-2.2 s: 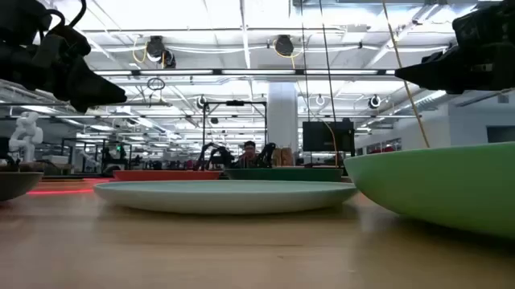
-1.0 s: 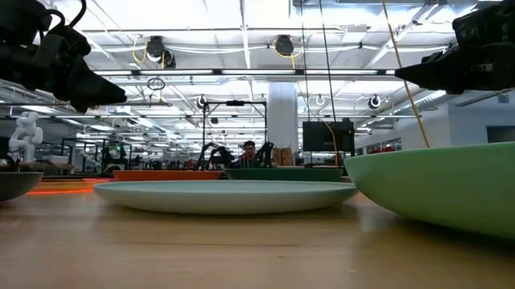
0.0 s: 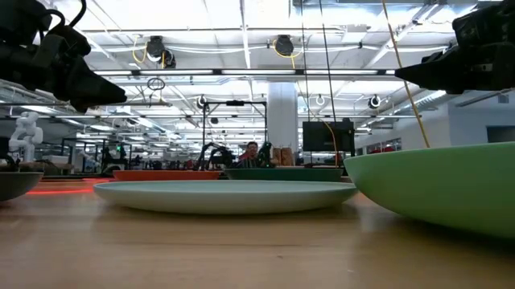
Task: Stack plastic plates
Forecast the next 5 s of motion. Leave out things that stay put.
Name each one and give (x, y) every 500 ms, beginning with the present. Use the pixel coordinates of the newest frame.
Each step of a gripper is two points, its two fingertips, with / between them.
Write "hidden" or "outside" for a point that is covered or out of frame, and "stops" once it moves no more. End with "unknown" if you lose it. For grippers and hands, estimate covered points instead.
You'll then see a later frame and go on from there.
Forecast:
robot's left gripper: (127, 99)/(125, 94) (127, 99)/(125, 94) (130, 89)/(128, 85) (132, 39)/(130, 28) (147, 28)/(144, 16) (166, 36)/(162, 22) (218, 47)/(219, 38) (256, 102)/(258, 101) (283, 134)/(283, 136) (277, 155)/(278, 158) (278, 174)/(278, 179)
robot's right gripper: (398, 84)/(397, 84) (398, 84)/(397, 84) (397, 81)/(396, 82) (384, 42)/(384, 43) (348, 39)/(348, 39) (340, 27)/(340, 27) (340, 26)/(340, 27) (341, 32)/(341, 32) (343, 41)/(343, 42) (345, 49)/(345, 49) (345, 49)/(345, 50)

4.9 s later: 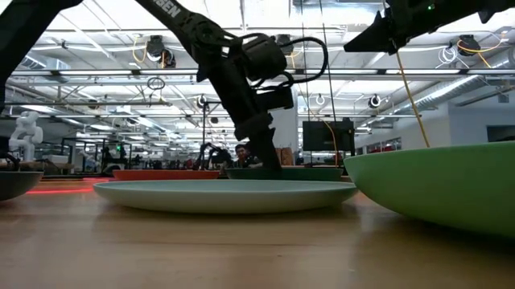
dark green deep plate: (284, 176) (284, 176) (283, 168) (282, 154) (277, 135) (263, 106) (250, 77) (205, 69) (203, 78) (224, 115) (224, 137)
robot's left gripper: (279, 167)/(279, 172) (280, 176)/(280, 182) (280, 177)/(280, 180) (277, 176)/(277, 176) (284, 116)/(284, 116) (277, 75)/(277, 75) (226, 45)/(226, 45) (137, 26)/(135, 26) (168, 62)/(167, 62) (203, 105)/(202, 105) (205, 116)/(201, 115)
robot's right gripper: (345, 49)/(345, 49) (345, 49)/(345, 50) (345, 49)/(345, 50) (345, 49)/(345, 50) (346, 52)/(346, 52) (352, 13)/(352, 14) outside outside stops

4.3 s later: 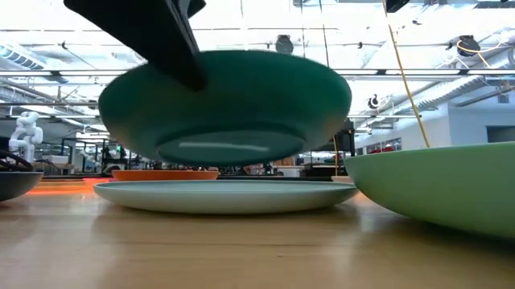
dark green deep plate: (224, 108) (224, 130) (223, 151) (223, 172) (224, 177) stops
robot's left gripper: (200, 83)/(199, 83) (206, 114)/(204, 114) (200, 120)/(196, 120) (174, 37)/(170, 38) (152, 2)/(149, 2) (160, 8)/(159, 7) (157, 20)/(157, 20) stops
robot's right gripper: outside outside outside outside (354, 31)/(353, 32) (383, 76)/(382, 77) (376, 79)/(376, 80) (410, 114)/(410, 114) (414, 142)/(399, 144) (426, 176)/(408, 175) (431, 180)/(426, 180)

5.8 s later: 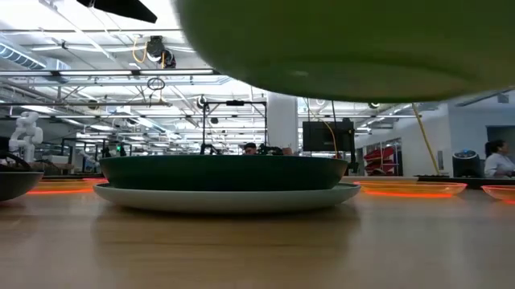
light green deep plate: (362, 39) (244, 113) (233, 148) (221, 157) stops
translucent orange plate: (410, 189) (410, 189) (410, 189) (410, 189) (410, 189) (410, 189) (410, 189) (403, 187) (392, 184) (385, 184) (389, 189)
robot's left gripper: (158, 19)/(157, 19) (160, 15)/(159, 15) (159, 15)/(159, 15) (159, 17)/(159, 16) (157, 19)/(157, 18) (153, 27)/(153, 26) (153, 28)/(153, 26) (153, 28)/(153, 26) (153, 28)/(153, 26) (157, 38)/(157, 37) (146, 140)/(142, 140)
robot's right gripper: (354, 87)/(354, 88) (295, 129)/(295, 129) (294, 146)/(295, 147) (292, 139)/(299, 146) (342, 107)/(344, 114) (409, 143)/(401, 142) (431, 190)/(424, 185) (425, 189)/(424, 188) (380, 145)/(380, 145) (404, 176)/(401, 174) (361, 111)/(357, 111)

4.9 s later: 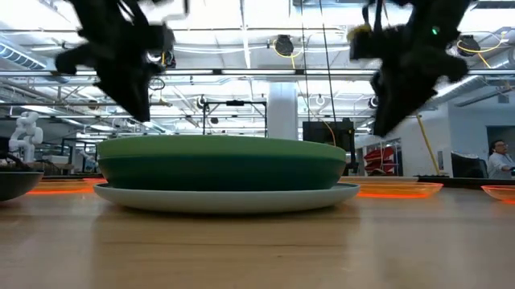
red-orange flat plate: hidden hidden hidden hidden hidden hidden hidden (208, 75) (208, 96) (206, 121) hidden
robot's left gripper: (148, 124)/(145, 125) (141, 156)/(138, 156) (133, 158)/(131, 158) (147, 156)/(139, 157) (152, 167)/(141, 169) (146, 190)/(136, 192) (149, 164)/(148, 165) (190, 59)/(190, 58) (182, 74)/(182, 73) (180, 106)/(176, 105) (175, 108)/(168, 105)
robot's right gripper: (376, 128)/(371, 127) (346, 90)/(343, 90) (339, 88)/(337, 89) (327, 85)/(326, 85) (328, 85)/(327, 86) (328, 85)/(327, 86) (328, 85)/(326, 85) (328, 83)/(326, 83) (328, 77)/(327, 78) stops

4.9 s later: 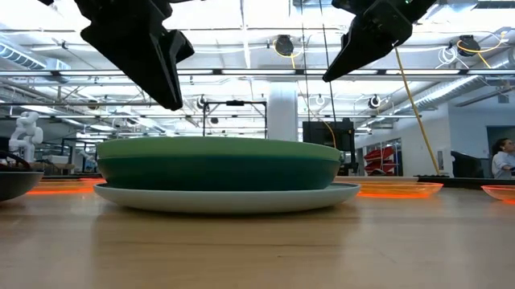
robot's left gripper: (178, 107)/(172, 104) (91, 76)/(77, 74) (34, 129)/(20, 128) (28, 150)/(16, 151) (41, 150)/(13, 152) (60, 152)/(33, 153) (65, 155)/(37, 154) (63, 157)/(35, 156) (46, 173)/(15, 174) (40, 186)/(7, 187) (18, 190)/(5, 190)

